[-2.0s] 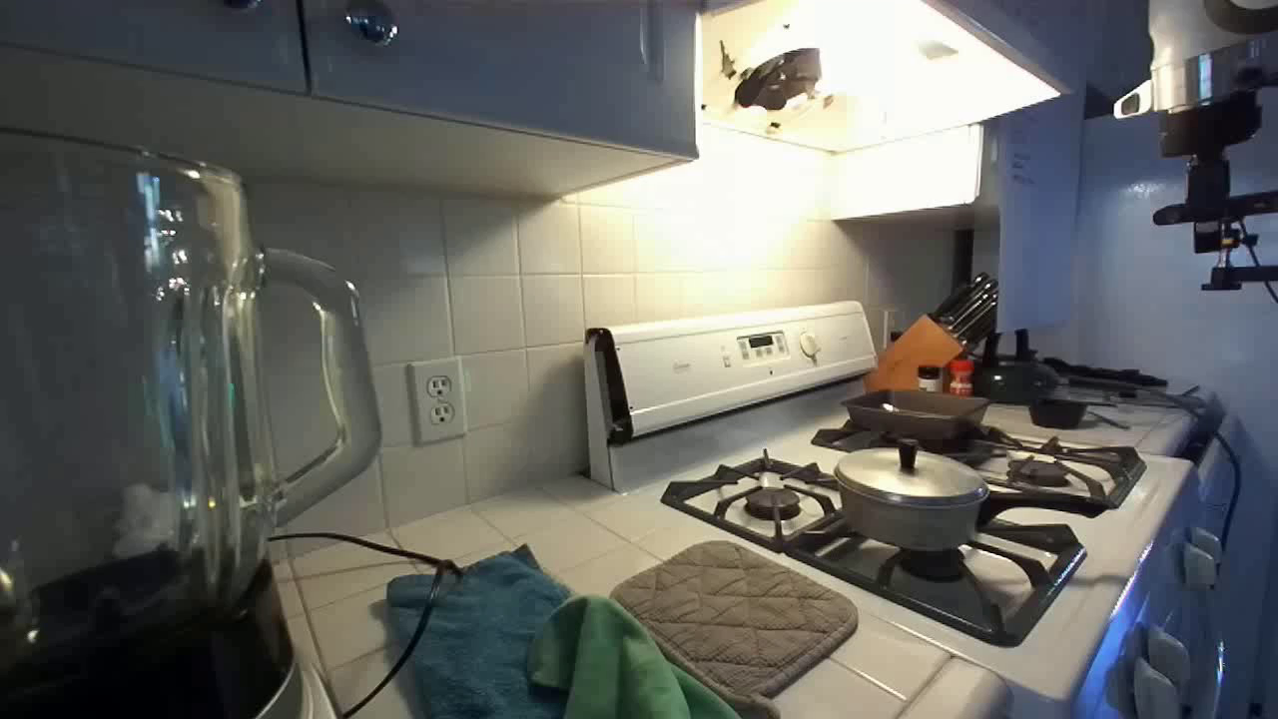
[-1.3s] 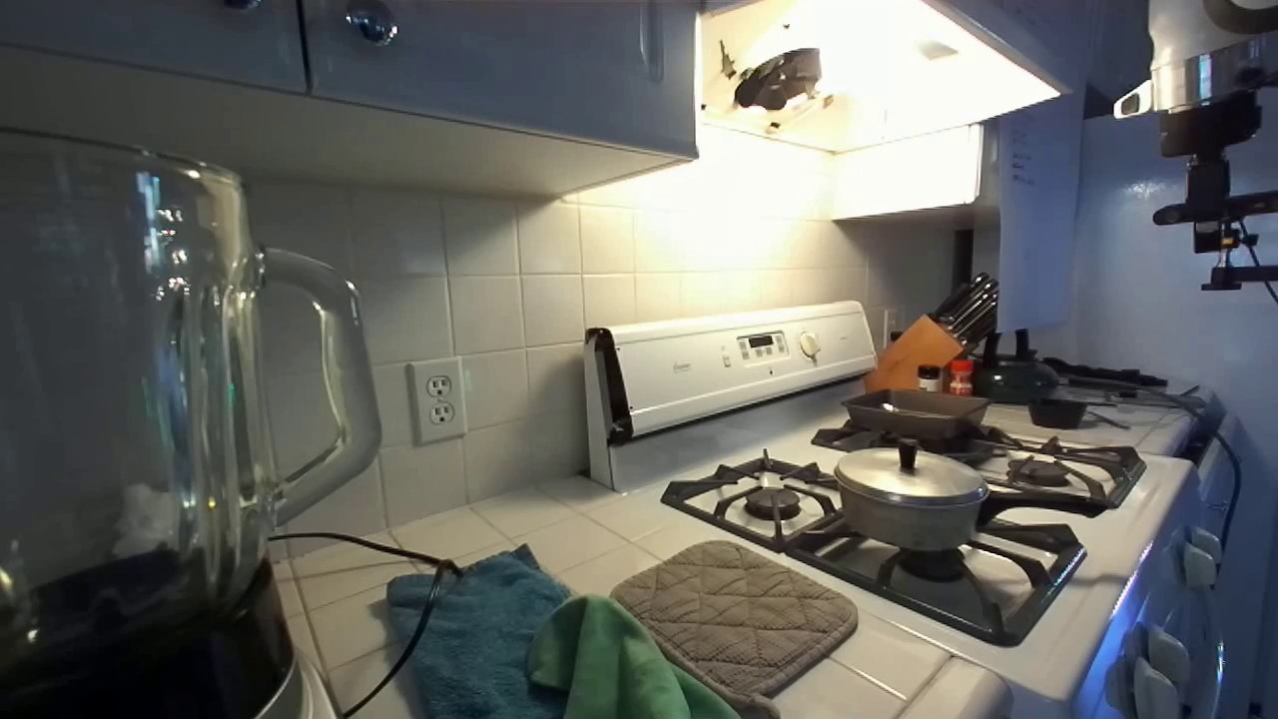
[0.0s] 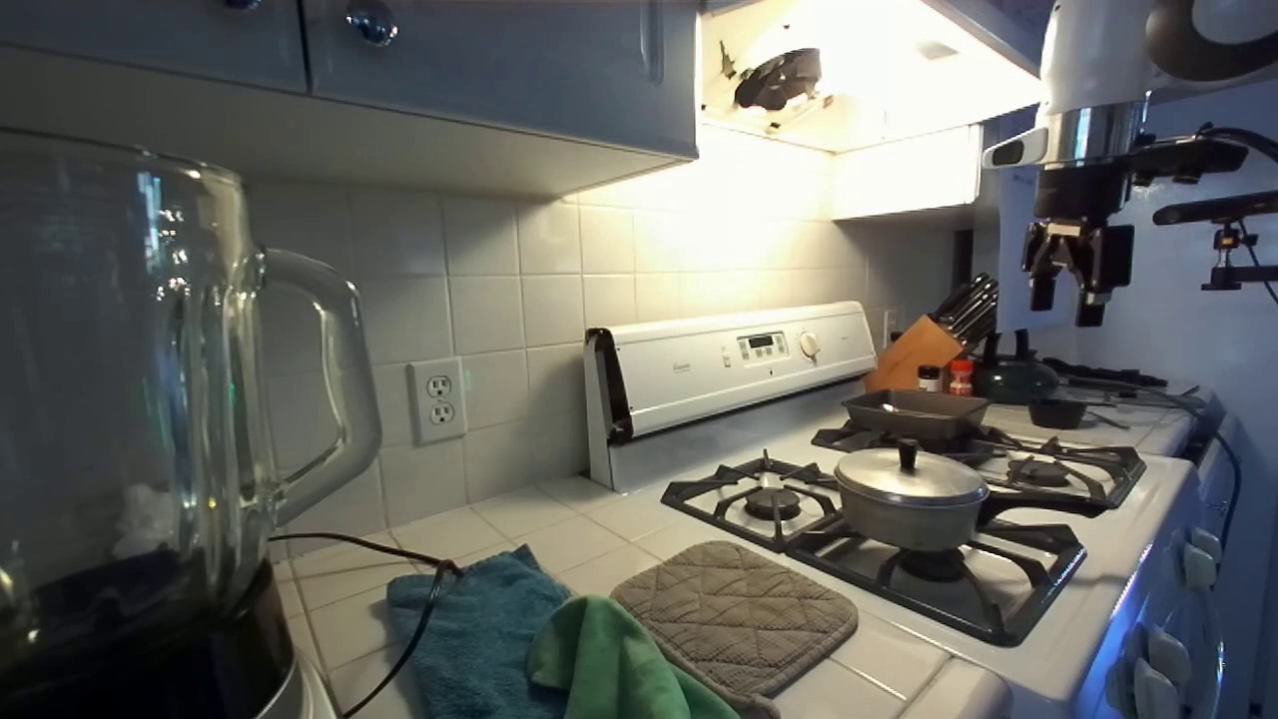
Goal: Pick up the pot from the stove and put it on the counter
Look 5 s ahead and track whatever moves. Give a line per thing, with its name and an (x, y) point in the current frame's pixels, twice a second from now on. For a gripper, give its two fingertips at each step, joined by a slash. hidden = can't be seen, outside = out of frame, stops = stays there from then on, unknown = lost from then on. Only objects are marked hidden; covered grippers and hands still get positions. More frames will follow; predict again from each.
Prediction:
gripper: (1043, 308)/(1085, 324) (1039, 323)/(1085, 338) (1031, 333)/(1077, 349) (983, 364)/(1022, 383) (965, 366)/(996, 388) (986, 386)/(1015, 409) (996, 423)/(1025, 449) (1013, 452)/(1042, 479) (1017, 465)/(1046, 492) (1005, 464)/(1033, 491) (1002, 463)/(1030, 489)

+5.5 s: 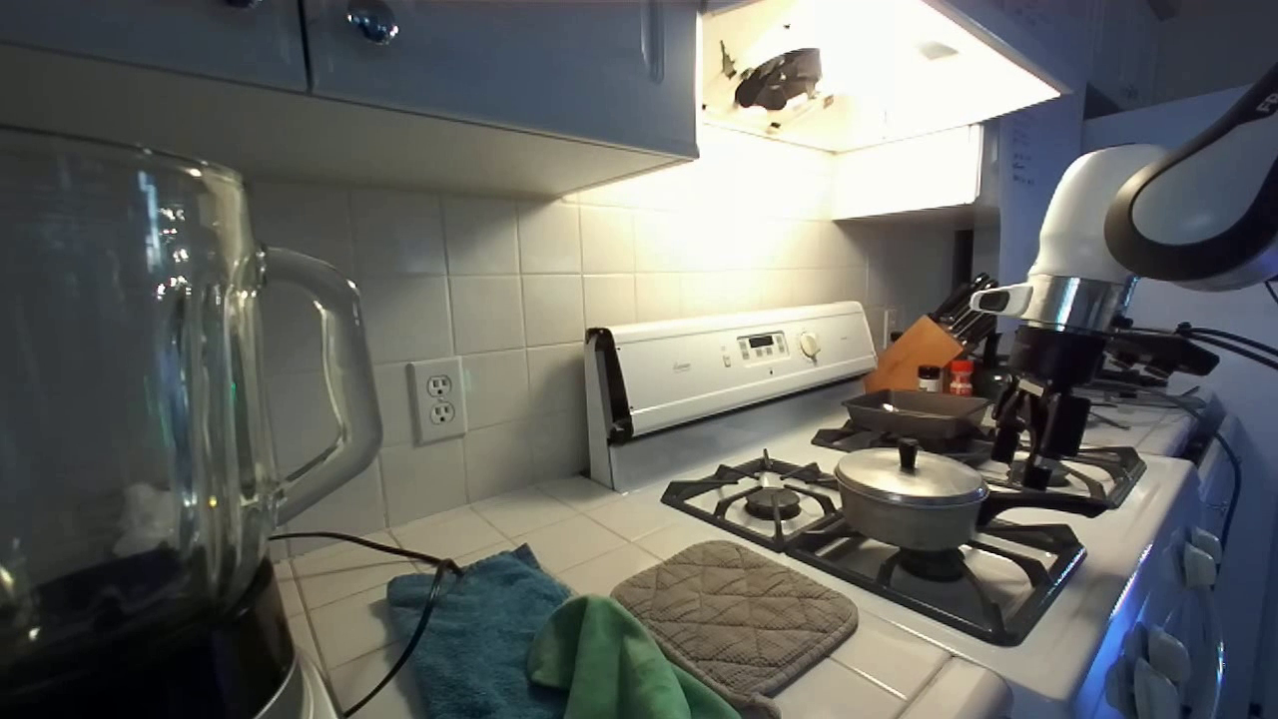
gripper: (1001, 463)/(1031, 488) (1000, 465)/(1032, 488) (1001, 475)/(1036, 498) (1000, 482)/(1036, 504) (992, 484)/(1029, 504) (983, 488)/(1021, 509) (975, 491)/(1010, 510) (971, 495)/(1005, 513) (976, 508)/(1011, 527) (980, 522)/(999, 533) (983, 527)/(997, 535)

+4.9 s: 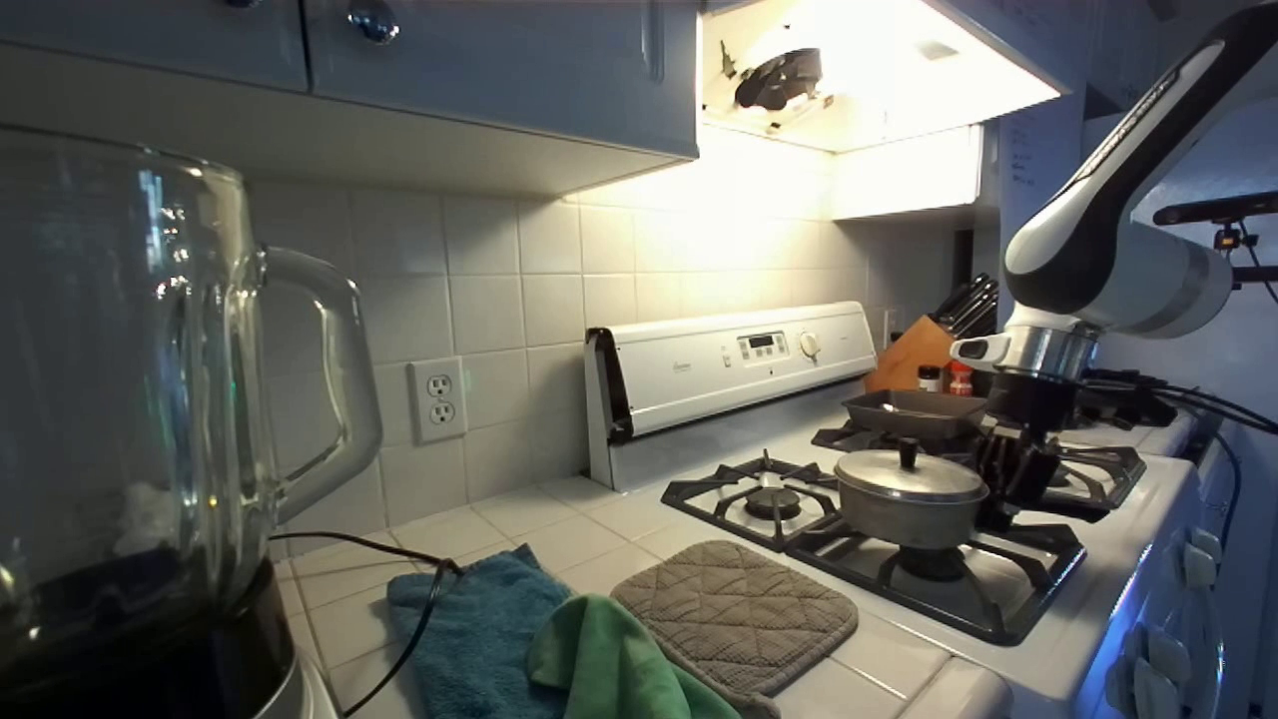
silver pot with lid: (925, 501) (917, 500) (909, 499) (890, 497) (875, 497) (867, 503) (862, 511) (859, 517) (859, 524) (857, 529) (846, 528)
gripper: (983, 527)/(997, 535) (982, 526)/(996, 534) (967, 518)/(982, 528) (948, 513)/(964, 521) (933, 511)/(950, 519) (922, 513)/(942, 521) (912, 514)/(935, 521) (906, 514)/(930, 520) (899, 515)/(925, 520) (896, 520)/(924, 524) (883, 513)/(911, 516)

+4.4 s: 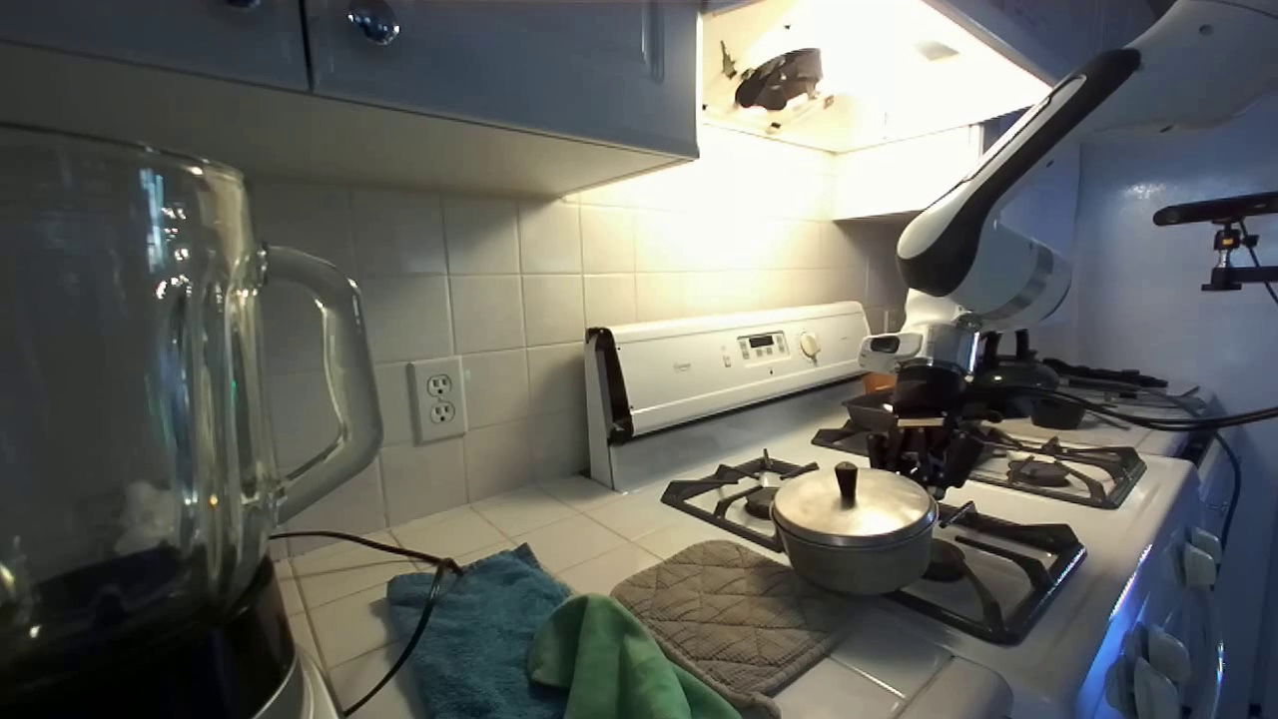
silver pot with lid: (859, 529) (848, 529) (838, 528) (831, 549) (833, 565) stops
gripper: (897, 520)/(924, 524) (887, 515)/(914, 518) (868, 508)/(896, 512) (850, 510)/(881, 514) (831, 505)/(861, 507) (822, 494)/(863, 498) (818, 476)/(888, 483) (830, 499)/(904, 507) (841, 519)/(919, 527) (843, 529)/(922, 537) (846, 537)/(917, 545)

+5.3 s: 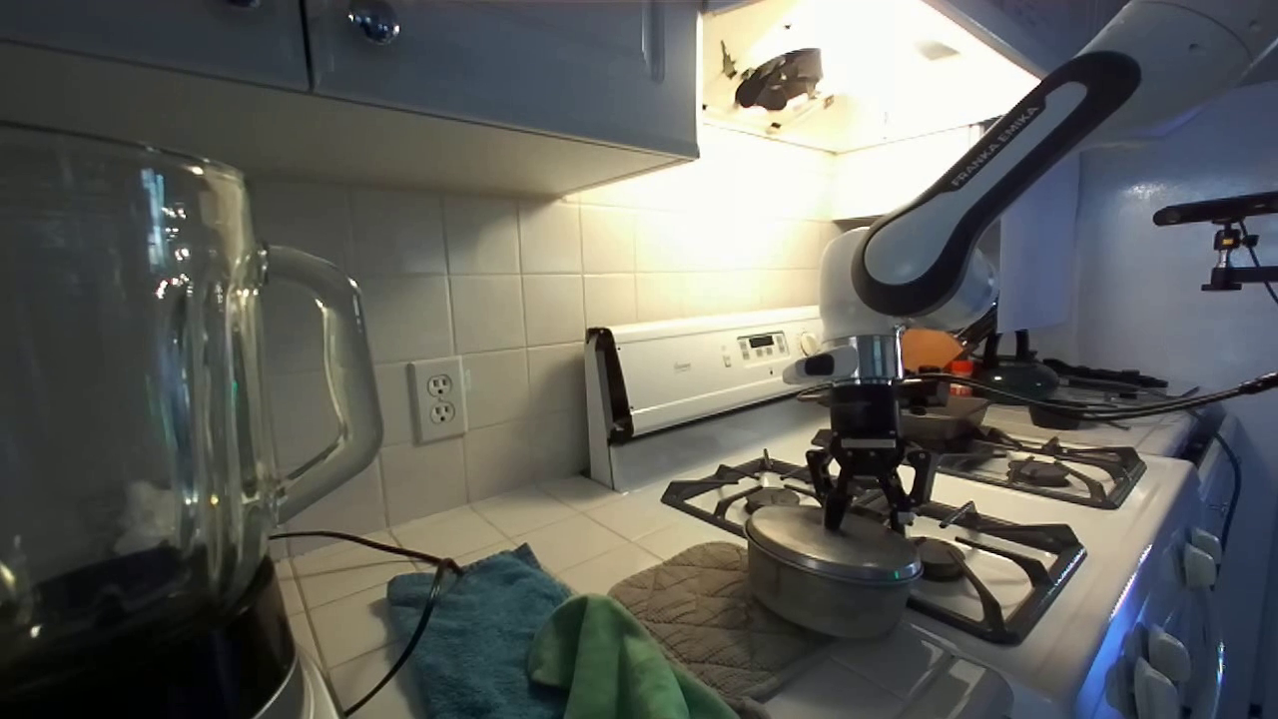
silver pot with lid: (833, 567) (826, 565) (815, 563) (809, 567) (803, 570) stops
gripper: (852, 542)/(900, 548) (858, 544)/(878, 546) (852, 542)/(872, 544) (836, 533)/(855, 535) (836, 524)/(856, 525) (836, 535)/(856, 535) (832, 538)/(860, 538) (812, 531)/(878, 531) (806, 539)/(873, 544) (818, 557)/(867, 562) (833, 560)/(852, 562)

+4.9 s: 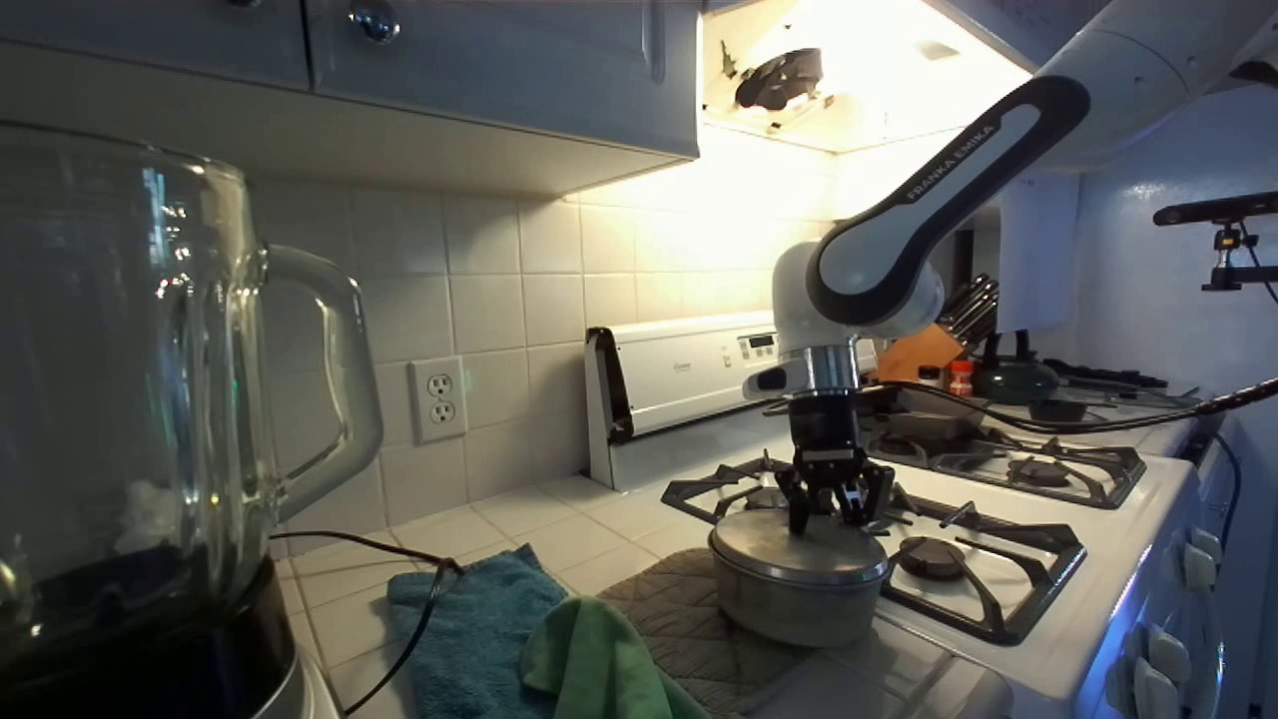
silver pot with lid: (801, 573) (794, 575) (783, 575) (766, 570) (763, 569) (757, 569) (748, 567) (738, 565) (729, 581) (712, 579) (703, 581)
gripper: (833, 561)/(853, 563) (831, 557)/(849, 559) (816, 547)/(834, 549) (803, 528)/(821, 529) (800, 522)/(819, 521) (796, 522)/(814, 520) (782, 515)/(800, 513) (773, 518)/(792, 515) (763, 533)/(782, 529) (750, 533)/(768, 530) (744, 538)/(761, 535)

